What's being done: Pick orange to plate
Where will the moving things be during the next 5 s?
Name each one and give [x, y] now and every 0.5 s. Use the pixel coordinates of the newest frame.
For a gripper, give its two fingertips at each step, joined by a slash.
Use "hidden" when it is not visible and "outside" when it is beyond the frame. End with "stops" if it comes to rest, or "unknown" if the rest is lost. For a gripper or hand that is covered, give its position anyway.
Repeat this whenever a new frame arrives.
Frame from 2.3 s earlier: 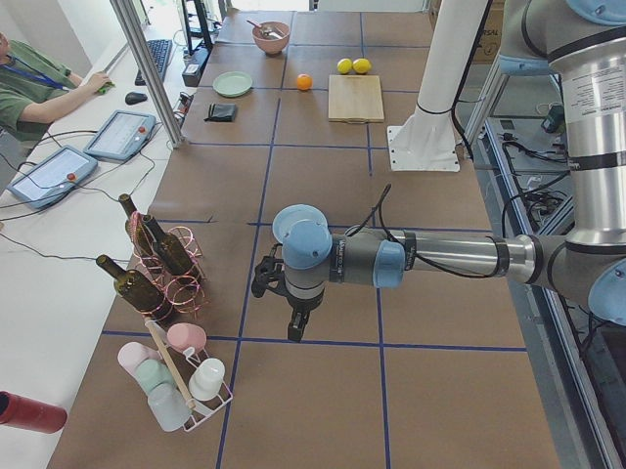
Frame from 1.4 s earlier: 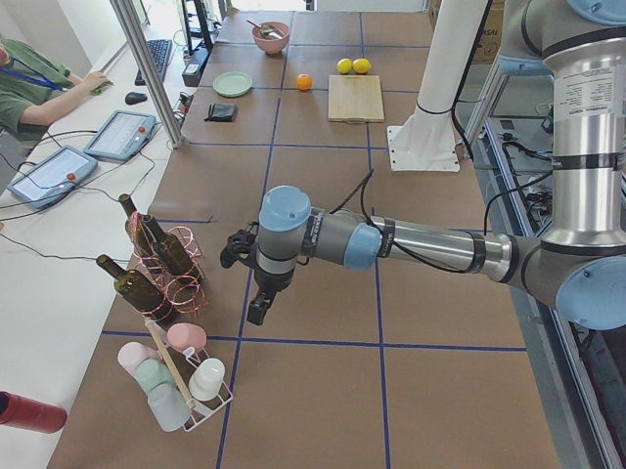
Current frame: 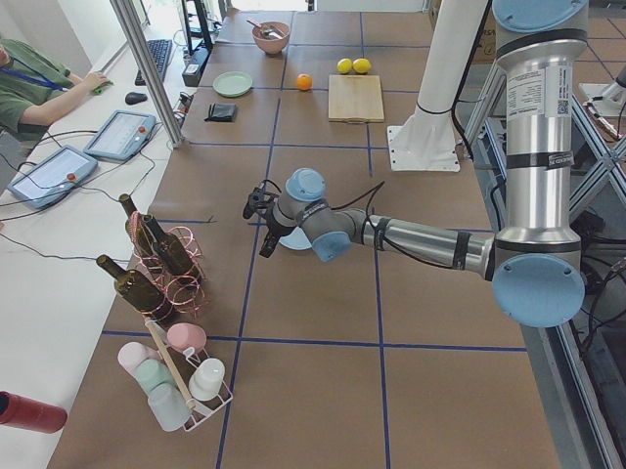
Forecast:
light blue plate: [299, 227] [299, 227] [299, 227] [299, 227] [299, 226] [293, 206] [281, 173] [283, 157] [291, 149] [297, 143] [297, 143]
robot's left gripper: [262, 254]/[273, 232] [280, 253]/[283, 237] [286, 254]/[288, 241] [288, 253]/[290, 242] [289, 249]/[290, 246] [290, 240]/[290, 240] [281, 203]/[282, 202] [274, 158]/[274, 157] [287, 154]/[287, 153] [292, 158]/[292, 157] [286, 158]/[292, 141]

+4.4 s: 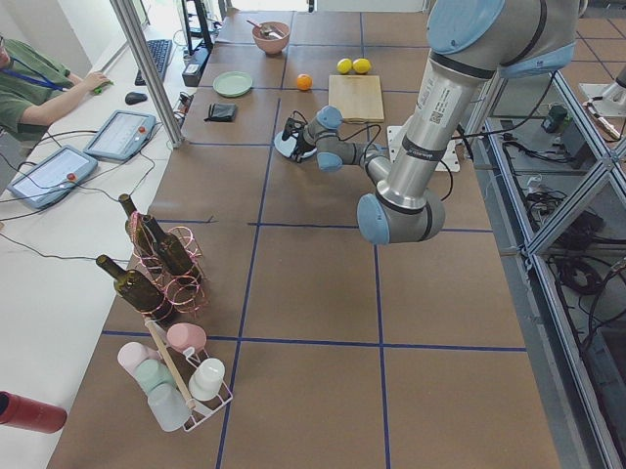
robot's left gripper: [292, 158]/[292, 157] [288, 159]/[293, 144] [273, 162]/[284, 146] [248, 206]/[264, 188] [246, 292]/[263, 264] [262, 337]/[276, 302] stops
robot's right gripper: [310, 18]/[308, 10] [309, 17]/[307, 10] [306, 14]/[302, 7] [305, 18]/[299, 10] [304, 18]/[299, 11] [300, 32]/[295, 24] [299, 64]/[295, 55] [301, 81]/[297, 71] [303, 86]/[299, 76] [304, 89]/[300, 78] [306, 93]/[302, 82]

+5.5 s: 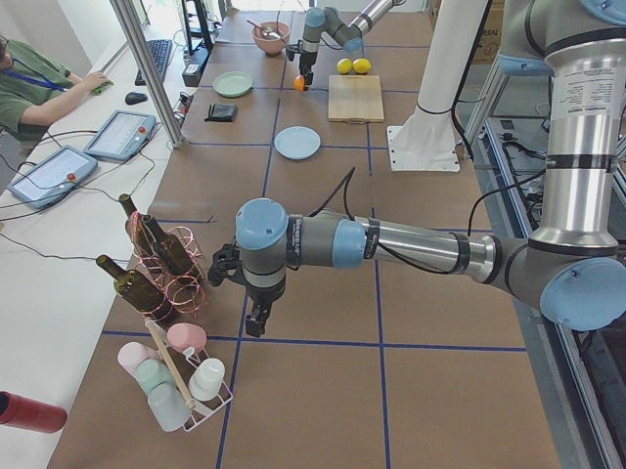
orange: [302, 83] [300, 101] [298, 120] [295, 138] stops
robot's left gripper: [260, 331]/[275, 297] [260, 330]/[275, 296] [260, 331]/[275, 297] [260, 331]/[275, 297] [263, 333]/[277, 299] [265, 335]/[279, 300] [272, 343]/[286, 308] [273, 342]/[286, 307] [273, 340]/[286, 305] [273, 334]/[286, 299] [274, 331]/[287, 297]
robot's right gripper: [305, 95]/[301, 86] [301, 113]/[300, 104] [296, 143]/[297, 132] [297, 150]/[298, 137] [296, 149]/[298, 136] [290, 142]/[293, 128] [270, 87]/[270, 75] [275, 37]/[270, 26] [299, 17]/[295, 6] [315, 14]/[313, 6] [315, 14]/[314, 6]

